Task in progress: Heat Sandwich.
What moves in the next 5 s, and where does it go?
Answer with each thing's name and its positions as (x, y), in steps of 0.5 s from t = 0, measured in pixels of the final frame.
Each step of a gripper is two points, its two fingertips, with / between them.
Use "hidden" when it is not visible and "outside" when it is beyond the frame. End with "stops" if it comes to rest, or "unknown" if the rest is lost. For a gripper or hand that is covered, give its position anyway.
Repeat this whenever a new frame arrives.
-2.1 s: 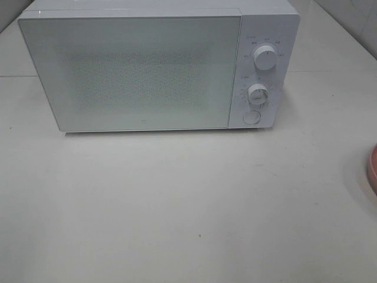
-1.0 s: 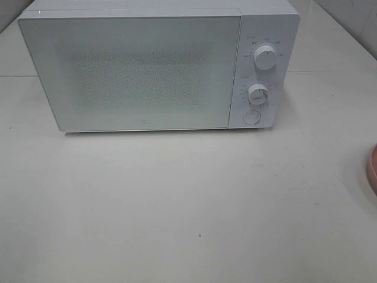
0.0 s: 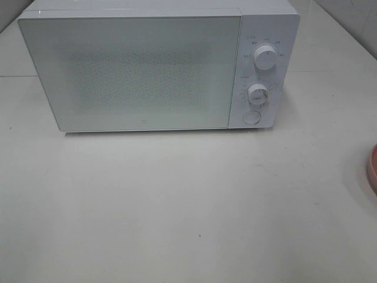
black robot gripper: outside outside outside (349, 99)/(351, 67) (306, 124)/(317, 91) (285, 134)/(298, 106) (272, 139)/(284, 118) (274, 142)/(283, 126) (287, 147)/(289, 135) (288, 153)/(287, 144) (284, 151)/(283, 142)

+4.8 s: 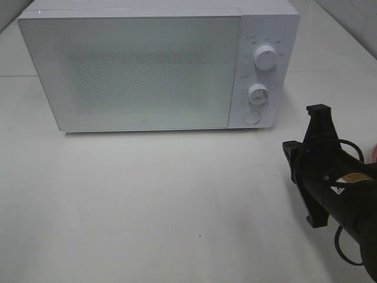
white microwave door: (137, 73) (137, 73) (137, 73) (137, 73) (137, 73) (137, 73) (132, 80) (108, 116) (82, 135) (77, 139) (77, 139)
black robot gripper: (287, 154)/(286, 145) (280, 146)/(279, 137) (254, 135)/(253, 129) (250, 122)/(249, 117) (251, 120)/(250, 116) (251, 119)/(250, 115) (249, 118)/(249, 114) (249, 118)/(249, 114) (249, 117)/(248, 113) (250, 118)/(249, 114) (256, 124)/(255, 120)

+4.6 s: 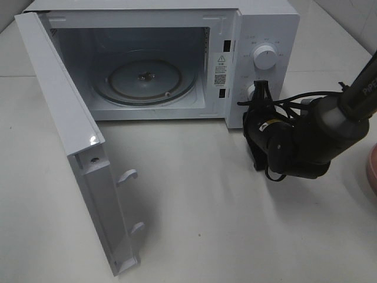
black robot gripper: (250, 119)/(249, 114) (257, 126)/(256, 121) (265, 133)/(263, 129) (273, 158)/(273, 153) (281, 184)/(283, 177) (313, 196)/(316, 187) (358, 170)/(375, 158) (346, 176)/(376, 158) (354, 176)/(376, 160) (359, 182)/(376, 166) (349, 192)/(376, 176)

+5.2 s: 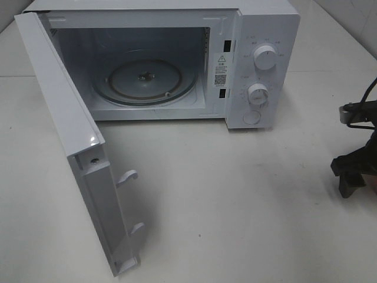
pink plate: (376, 172) (376, 172) (376, 172) (376, 172) (376, 172) hidden hidden hidden (376, 156) (374, 154) (361, 153)
black robot gripper: (345, 196)/(376, 179) (357, 195)/(376, 183) (368, 193)/(374, 186) (368, 193)/(374, 186) (370, 194)/(375, 187) (373, 196)/(376, 189) (376, 193)/(376, 186) (376, 189)/(376, 181) (365, 188)/(369, 179) (349, 186)/(355, 176) (333, 188)/(338, 177)

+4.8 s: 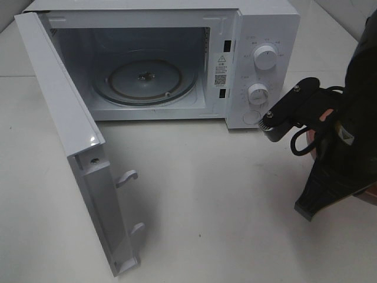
pink plate: (371, 152) (347, 155) (323, 158) (283, 157) (260, 150) (242, 147) (231, 146) (223, 145) (208, 137) (191, 129) (174, 119)
sandwich: hidden hidden (323, 140) (286, 143) (264, 137) (245, 136) (231, 137) (222, 135) (207, 128) (191, 120) (175, 111)
black robot gripper: (340, 185)/(346, 175) (322, 193)/(326, 180) (304, 200)/(306, 186) (282, 209)/(283, 194) (272, 204)/(272, 189) (269, 197)/(267, 182) (269, 187)/(268, 172) (267, 179)/(267, 166) (249, 171)/(249, 158) (227, 161)/(227, 149) (205, 151)/(205, 139)

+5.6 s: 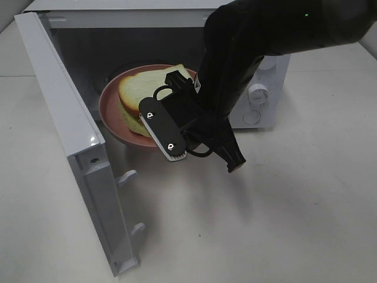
pink plate: (155, 106) (151, 98) (146, 89) (145, 83) (145, 77) (146, 74) (148, 75) (148, 78) stops
sandwich: (156, 99) (152, 91) (147, 82) (146, 76) (147, 70) (147, 67) (150, 69) (150, 72) stops
black robot gripper: (181, 135)/(181, 125) (172, 126)/(172, 116) (163, 116)/(163, 107) (159, 109)/(159, 101) (156, 103)/(156, 95) (155, 100)/(155, 93) (156, 103)/(156, 90) (155, 108)/(155, 84) (155, 107)/(155, 75) (167, 115)/(168, 71) (178, 126)/(181, 75)

